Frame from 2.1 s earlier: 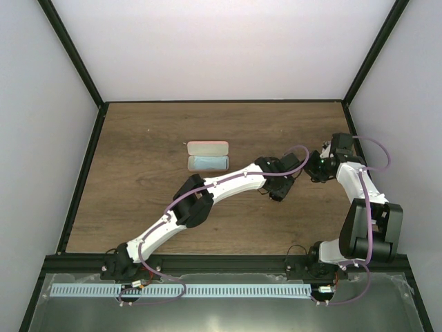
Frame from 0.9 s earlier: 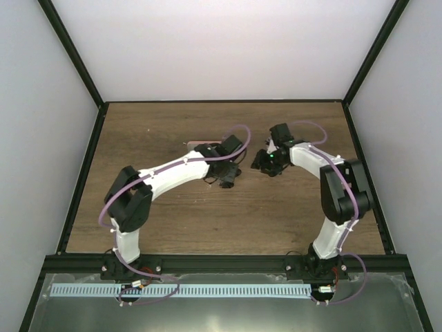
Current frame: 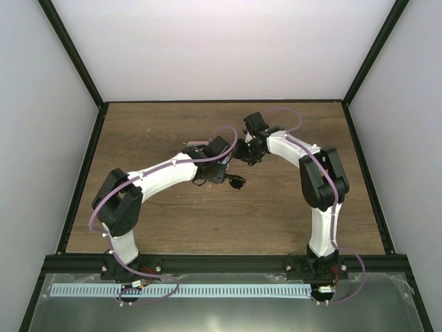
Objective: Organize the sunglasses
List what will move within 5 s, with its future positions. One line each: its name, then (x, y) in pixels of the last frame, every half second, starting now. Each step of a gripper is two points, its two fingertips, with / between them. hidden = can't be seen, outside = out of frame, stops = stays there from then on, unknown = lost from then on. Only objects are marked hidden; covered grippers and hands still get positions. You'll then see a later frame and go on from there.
pink glasses case: (208, 156) (208, 156) (209, 156) (213, 154) (215, 149) stops
left gripper: (216, 180)/(224, 178) (202, 173)/(208, 172) (187, 166)/(192, 165) (193, 169)/(197, 167) (202, 175)/(208, 173) (215, 182)/(223, 175) (227, 188)/(236, 177) (230, 190)/(242, 179) (230, 190)/(243, 179) (229, 188)/(241, 179) (232, 187)/(239, 181)
right gripper: (233, 155)/(236, 158) (233, 160)/(236, 163) (231, 165)/(233, 169) (226, 165)/(229, 168) (228, 156)/(231, 160) (248, 155)/(251, 158) (265, 154)/(269, 158) (269, 160)/(272, 164) (271, 163)/(274, 167) stops

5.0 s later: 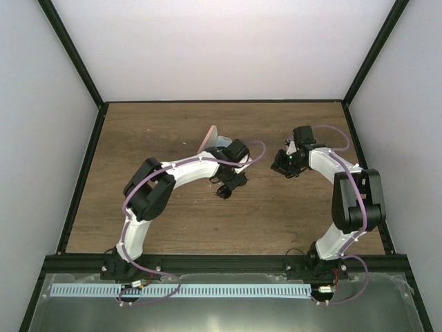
black sunglasses: (233, 186) (233, 185) (233, 185) (233, 185) (233, 185) (232, 184) (237, 168) (225, 153) (220, 151) stops
left gripper: (232, 187)/(239, 181) (233, 178)/(243, 169) (227, 187)/(238, 176) (226, 189)/(237, 179) (227, 187)/(235, 180) (228, 186)/(234, 181) (232, 170)/(238, 166) (221, 155)/(227, 151) (216, 153)/(221, 149) stops

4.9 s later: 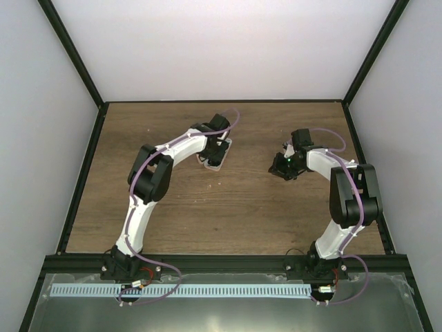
left gripper: (215, 156)/(221, 152) (214, 157)/(222, 151) (213, 156)/(224, 149) (222, 148)/(232, 142) (224, 155)/(233, 149) (223, 157)/(230, 152) (224, 159)/(232, 153) (224, 152)/(232, 146) (210, 135)/(218, 131) (192, 136)/(199, 134) (208, 147)/(214, 143)
right gripper: (268, 170)/(271, 174) (268, 170)/(271, 174) (267, 170)/(271, 174) (267, 170)/(271, 174) (267, 171)/(271, 174) (267, 171)/(271, 174) (267, 171)/(271, 174) (266, 168)/(269, 172) (255, 164)/(259, 167) (237, 165)/(241, 168) (230, 164)/(233, 167)

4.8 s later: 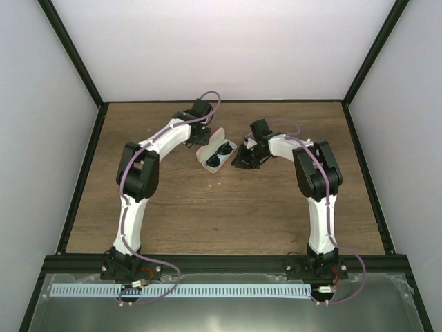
pink glasses case: (216, 150) (222, 154) (224, 157) (225, 157) (223, 159) (207, 165) (195, 169) stops
left gripper: (202, 145)/(209, 141) (219, 152)/(224, 148) (225, 159)/(232, 154) (226, 160)/(235, 156) (216, 157)/(231, 165) (202, 164)/(217, 172) (186, 166)/(202, 172) (169, 147)/(179, 160) (150, 154)/(157, 175) (143, 158)/(150, 179) (148, 154)/(153, 174)
right gripper: (231, 164)/(234, 167) (228, 165)/(231, 168) (238, 162)/(241, 165) (253, 160)/(256, 163) (254, 166)/(258, 169) (254, 169)/(258, 172) (257, 168)/(260, 173) (274, 151)/(273, 163) (295, 154)/(289, 170) (299, 149)/(292, 168) (288, 154)/(285, 175)

